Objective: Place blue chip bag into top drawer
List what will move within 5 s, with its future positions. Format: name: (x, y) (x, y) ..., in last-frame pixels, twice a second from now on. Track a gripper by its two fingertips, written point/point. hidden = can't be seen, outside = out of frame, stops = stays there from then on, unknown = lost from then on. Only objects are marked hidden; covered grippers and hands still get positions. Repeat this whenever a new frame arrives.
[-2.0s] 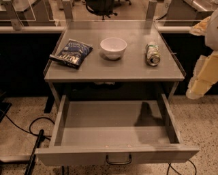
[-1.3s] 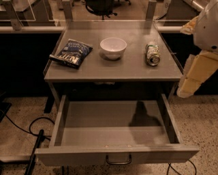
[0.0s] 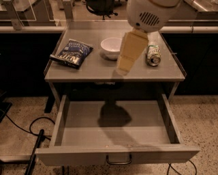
robot gripper with yellow fingers: (122, 73)/(131, 21) (109, 66)/(120, 18) (105, 61)/(115, 16) (96, 55)/(107, 15) (87, 53)/(99, 15) (78, 52)/(90, 15) (68, 51)/(81, 16) (56, 58)/(70, 23) (49, 64)/(65, 28) (52, 63)/(68, 29) (56, 63)/(72, 31)

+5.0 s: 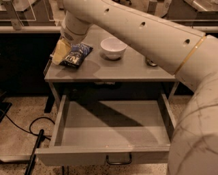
blue chip bag: (72, 54) (72, 54) (72, 54) (72, 54) (72, 54) (72, 54) (74, 52) (75, 50) (75, 49) (74, 49) (73, 48)
robot gripper with yellow fingers: (56, 63)/(72, 31) (54, 64)/(70, 33) (54, 66)/(70, 36) (57, 67)/(73, 38) (62, 69)/(77, 40) (65, 67)/(78, 41) (69, 62)/(77, 45) (73, 57)/(76, 50) (74, 56)/(76, 52) (74, 54)/(76, 50) (74, 52)/(76, 49)

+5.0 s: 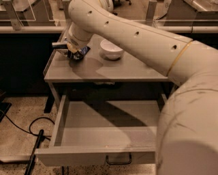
blue chip bag: (73, 48) (74, 46) (77, 45) (81, 49) (86, 54) (89, 57) (97, 65) (99, 74) (103, 89) (106, 104) (107, 112)
robot gripper with yellow fingers: (74, 52)/(76, 49) (76, 49)/(78, 46) (80, 48)/(82, 45) (84, 51)/(86, 47) (90, 56)/(92, 53) (93, 59)/(95, 55) (101, 68)/(104, 64) (104, 78)/(107, 74) (108, 94)/(110, 90) (111, 109)/(113, 105) (112, 116)/(115, 112)

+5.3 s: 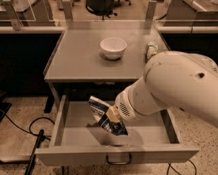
blue chip bag: (108, 117) (113, 121) (119, 124) (124, 123) (127, 115) (121, 114) (112, 112) (102, 116) (99, 118) (99, 119) (98, 124)
robot gripper with yellow fingers: (113, 120)/(115, 116) (117, 124)/(120, 120) (121, 126)/(124, 122) (125, 124)/(128, 120) (127, 115)/(130, 111) (121, 114)/(124, 110) (112, 113)/(115, 109) (102, 117)/(105, 113) (99, 119)/(102, 115) (97, 119)/(103, 114) (90, 121)/(107, 110)

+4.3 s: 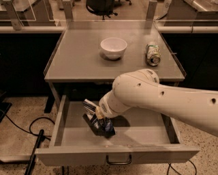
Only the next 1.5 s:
blue chip bag: (99, 118) (99, 122) (98, 127) (98, 130)
robot gripper with yellow fingers: (99, 119)/(102, 115) (92, 120)/(106, 111) (85, 122)/(110, 107) (80, 123)/(113, 104)

